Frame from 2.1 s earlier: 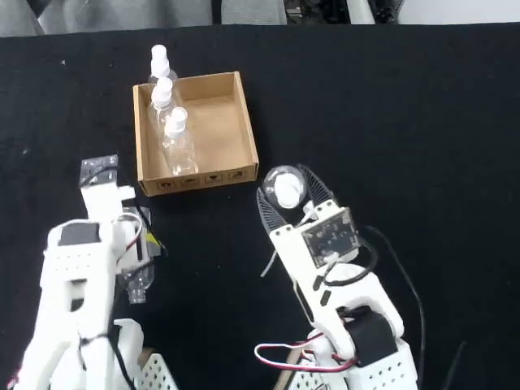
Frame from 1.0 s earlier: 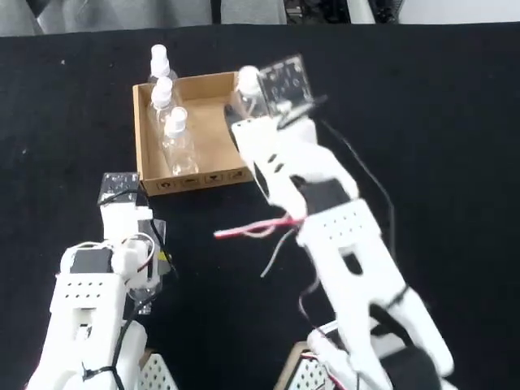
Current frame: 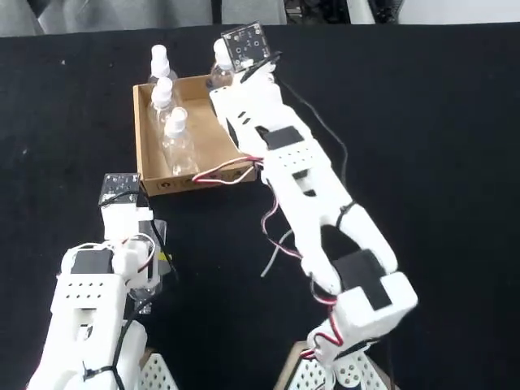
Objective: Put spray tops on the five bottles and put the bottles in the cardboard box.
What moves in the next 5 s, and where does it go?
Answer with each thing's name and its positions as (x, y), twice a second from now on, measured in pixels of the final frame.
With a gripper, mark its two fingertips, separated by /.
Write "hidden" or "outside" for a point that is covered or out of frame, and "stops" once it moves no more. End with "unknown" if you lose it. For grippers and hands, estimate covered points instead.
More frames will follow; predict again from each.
right gripper: (208, 84)/(244, 72) (203, 81)/(238, 71) (202, 85)/(237, 73) (203, 84)/(238, 73) (204, 84)/(240, 73) (205, 89)/(243, 77) (210, 99)/(246, 85) (215, 103)/(251, 89) (222, 109)/(257, 95) (233, 128)/(269, 114) (249, 158)/(285, 143)

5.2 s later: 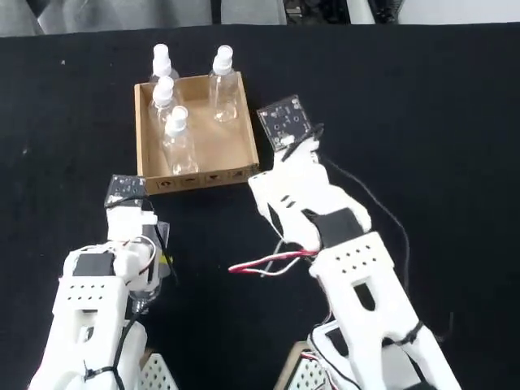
clear uncapped bottle: (147, 263) (157, 261) (186, 269) (200, 269) (199, 267) (199, 267) (199, 267) (199, 267) (199, 265) (201, 259) (202, 253)
left gripper: (128, 267)/(165, 271) (136, 262)/(170, 275) (163, 265)/(191, 289) (177, 265)/(200, 292) (172, 264)/(197, 292) (161, 269)/(184, 294) (150, 278)/(171, 304) (147, 279)/(166, 305) (146, 276)/(164, 299) (143, 266)/(160, 280) (141, 257)/(157, 264)
right gripper: (255, 170)/(291, 154) (289, 155)/(327, 148) (305, 150)/(344, 149) (305, 150)/(344, 149) (305, 150)/(344, 149) (305, 150)/(344, 149) (305, 150)/(344, 149) (305, 151)/(344, 149) (305, 152)/(344, 150) (304, 152)/(343, 150) (298, 154)/(337, 150)

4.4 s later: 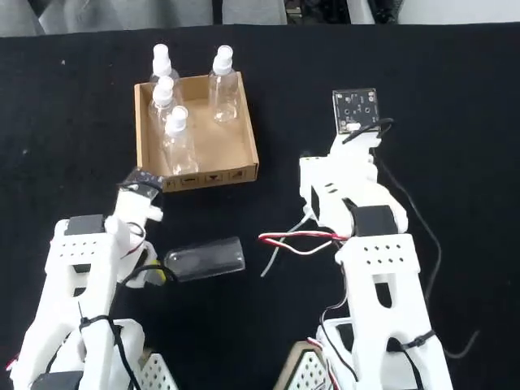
clear uncapped bottle: (201, 261) (202, 254) (203, 248) (201, 258) (201, 258) (201, 258) (201, 258) (201, 258) (201, 258) hidden hidden
left gripper: (144, 268)/(161, 284) (142, 259)/(158, 267) (140, 249)/(154, 251) (130, 248)/(145, 246) (102, 247)/(117, 240) (90, 245)/(103, 236) (85, 245)/(98, 235) (80, 247)/(92, 236) stops
right gripper: (305, 152)/(344, 150) (299, 154)/(338, 150) (294, 155)/(333, 149) (271, 173)/(307, 161) (241, 202)/(273, 181) (214, 234)/(240, 206) (192, 257)/(211, 224) (178, 261)/(195, 227) (180, 269)/(195, 233) (187, 275)/(201, 236) (192, 276)/(204, 238)

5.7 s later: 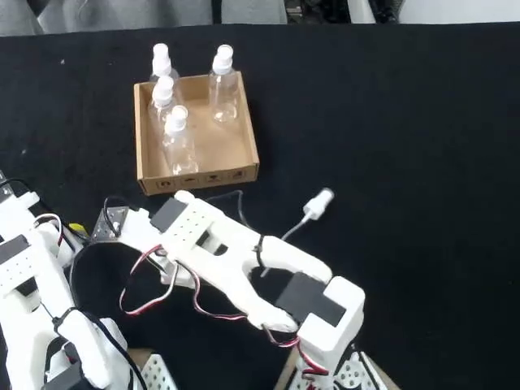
clear uncapped bottle: hidden (220, 262) (235, 242) (270, 214) (304, 187) (339, 159) (342, 150) (341, 160) (339, 169) (352, 170) (382, 167)
left gripper: (78, 247)/(90, 236) (80, 247)/(92, 236) (80, 247)/(92, 236) (80, 247)/(92, 236) (80, 247)/(92, 236) (80, 247)/(92, 236) (80, 247)/(92, 236) (80, 247)/(92, 236) (80, 247)/(92, 236) (86, 239)/(105, 228) (111, 217)/(142, 208)
right gripper: (196, 275)/(206, 241) (206, 279)/(218, 244) (216, 257)/(235, 224) (251, 223)/(276, 200) (285, 188)/(317, 177) (320, 154)/(357, 153) (323, 136)/(361, 136) (323, 150)/(359, 149) (321, 161)/(357, 159) (335, 161)/(370, 163) (367, 155)/(402, 165)

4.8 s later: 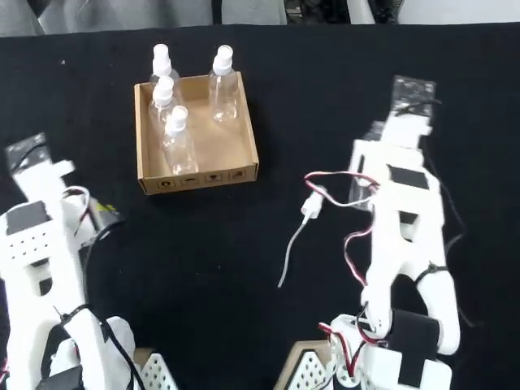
clear uncapped bottle: (370, 167) (400, 167) (406, 167) (406, 167) (408, 168) (410, 170) stops
left gripper: (93, 228)/(122, 216) (137, 199)/(173, 196) (185, 192)/(222, 199) (228, 184)/(263, 198) (258, 183)/(289, 199) (280, 188)/(308, 204) (298, 192)/(324, 208) (301, 195)/(326, 211) (304, 198)/(328, 214) (308, 200)/(331, 217) (309, 202)/(330, 219)
right gripper: (354, 157)/(390, 164) (387, 153)/(420, 168) (393, 153)/(426, 168) (393, 153)/(426, 168) (395, 153)/(427, 169) (398, 154)/(430, 171) stops

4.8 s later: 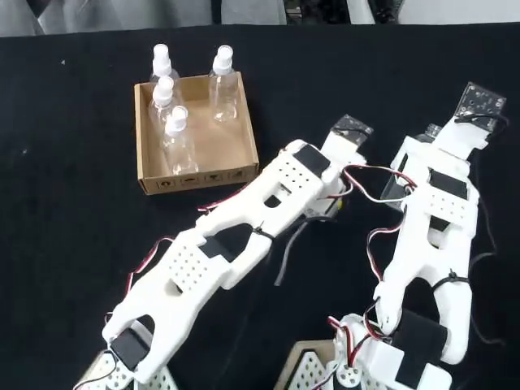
clear uncapped bottle: (412, 171) (412, 171) (412, 171) (412, 171) (412, 171) (412, 171) (412, 171) (412, 171) (410, 170) (410, 170) (405, 155)
white spray top with tube: (305, 223) (297, 221) (288, 226) (280, 236) (277, 235) (275, 230) (267, 218) (258, 214) (254, 217) (252, 212) (249, 201)
left gripper: (310, 202)/(332, 219) (308, 202)/(328, 219) (302, 208)/(319, 225) (298, 214)/(311, 229) (295, 213)/(308, 228) (293, 208)/(306, 221) (287, 191)/(301, 204) (279, 185)/(294, 197) (271, 188)/(288, 200) (262, 184)/(279, 194) (258, 170)/(276, 182)
right gripper: (400, 155)/(431, 172) (400, 155)/(431, 172) (400, 155)/(431, 172) (400, 155)/(431, 172) (400, 155)/(431, 172) (400, 155)/(431, 172) (400, 155)/(431, 172) (400, 155)/(431, 172) (398, 154)/(430, 171) (398, 154)/(430, 171) (392, 132)/(427, 145)

